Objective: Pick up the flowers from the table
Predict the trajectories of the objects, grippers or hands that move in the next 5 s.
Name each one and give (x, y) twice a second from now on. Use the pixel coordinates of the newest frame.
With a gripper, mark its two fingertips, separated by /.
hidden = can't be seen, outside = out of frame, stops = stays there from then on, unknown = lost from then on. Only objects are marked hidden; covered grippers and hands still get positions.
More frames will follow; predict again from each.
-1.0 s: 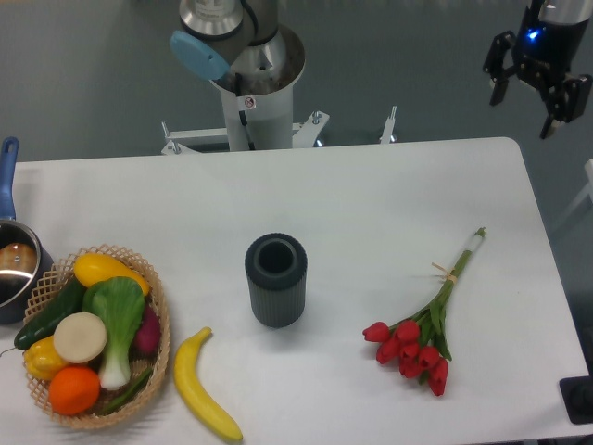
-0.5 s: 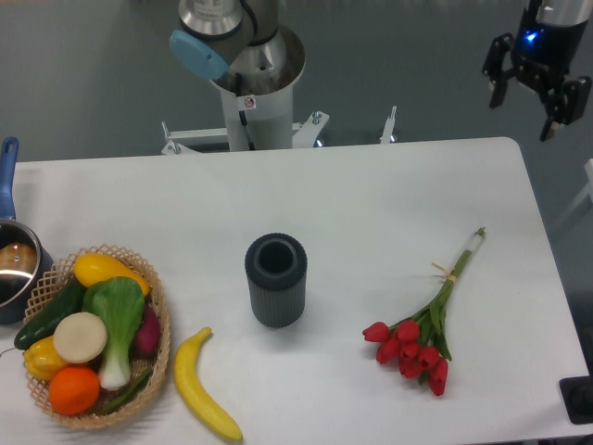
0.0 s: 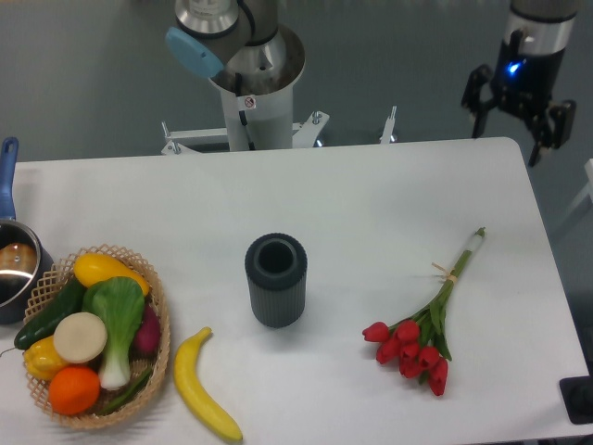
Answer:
black two-finger gripper: (475, 136)/(532, 166) (435, 203)/(494, 230) (421, 259)/(480, 285) (428, 277)/(483, 305) (430, 289)/(482, 317) (428, 293)/(474, 319) (425, 295)/(462, 318) (425, 296)/(454, 314) (433, 293)/(452, 306) (439, 290)/(451, 297) (437, 278)/(453, 287)

